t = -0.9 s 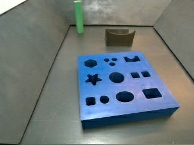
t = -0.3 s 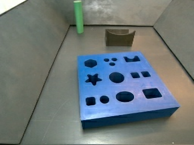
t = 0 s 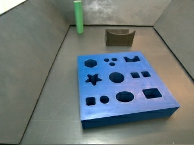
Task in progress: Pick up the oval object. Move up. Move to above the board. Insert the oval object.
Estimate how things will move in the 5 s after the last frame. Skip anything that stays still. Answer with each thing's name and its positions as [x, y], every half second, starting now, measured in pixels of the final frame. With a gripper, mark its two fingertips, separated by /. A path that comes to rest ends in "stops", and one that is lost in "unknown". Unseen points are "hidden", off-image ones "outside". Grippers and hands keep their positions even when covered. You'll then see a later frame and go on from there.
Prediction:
green oval peg: [79, 17] [79, 17] [82, 17] [83, 17] [83, 17] [83, 15] [86, 8] [97, 4] [96, 2] [94, 2] [92, 4]
gripper: outside [91, 2]/[74, 0] [87, 9]/[78, 8] [87, 8]/[80, 7] [88, 8]/[80, 8] [88, 6]/[80, 6] outside outside outside outside outside

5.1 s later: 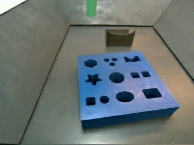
green oval peg: [92, 4] [89, 8] [92, 10] [110, 20] [126, 25] [133, 31] [136, 41] [138, 50] [138, 60] [133, 69] [129, 76]
gripper: outside outside outside outside outside outside [152, 17]/[132, 13] [159, 35]/[139, 30] [155, 45]/[139, 38] [148, 58]/[135, 49] [140, 64]/[131, 54]

